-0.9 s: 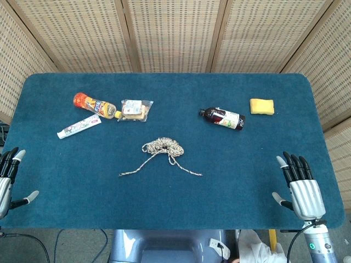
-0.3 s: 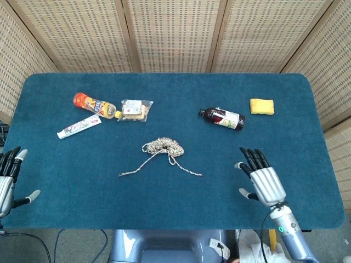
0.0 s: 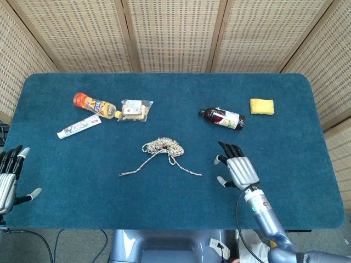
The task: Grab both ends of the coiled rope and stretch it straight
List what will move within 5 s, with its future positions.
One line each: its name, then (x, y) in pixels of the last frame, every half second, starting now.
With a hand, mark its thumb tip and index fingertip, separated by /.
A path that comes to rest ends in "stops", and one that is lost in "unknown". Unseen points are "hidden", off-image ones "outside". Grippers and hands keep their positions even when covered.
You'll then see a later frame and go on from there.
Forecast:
left robot hand: (41, 189)/(29, 148) (42, 188)/(31, 147) (43, 188)/(32, 148) (43, 188)/(32, 147) (46, 187)/(37, 148) (60, 182)/(57, 151) (83, 180)/(86, 156) (105, 181)/(110, 164) (116, 180)/(121, 168) (121, 179)/(124, 170) (122, 176)/(124, 171)
right robot hand: (218, 178)/(216, 163) (192, 178)/(191, 169) (193, 178)/(192, 171) (195, 177)/(194, 171) stops

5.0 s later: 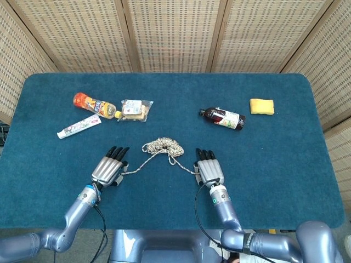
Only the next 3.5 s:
coiled beige speckled rope: (163, 150) (163, 150) (163, 150) (163, 150) (157, 157) (157, 153) (158, 149) (161, 153)
left robot hand: (122, 176)/(124, 171) (124, 177)/(126, 173) (123, 175)/(125, 172) (120, 171)/(121, 168) (92, 155)/(93, 152) (66, 144)/(67, 140) (59, 142)/(60, 139) (55, 151)/(51, 121)
right robot hand: (197, 175)/(196, 172) (197, 175)/(197, 172) (197, 175)/(197, 172) (197, 175)/(197, 172) (205, 167)/(205, 164) (233, 155)/(232, 152) (241, 154)/(241, 150) (241, 160)/(243, 132)

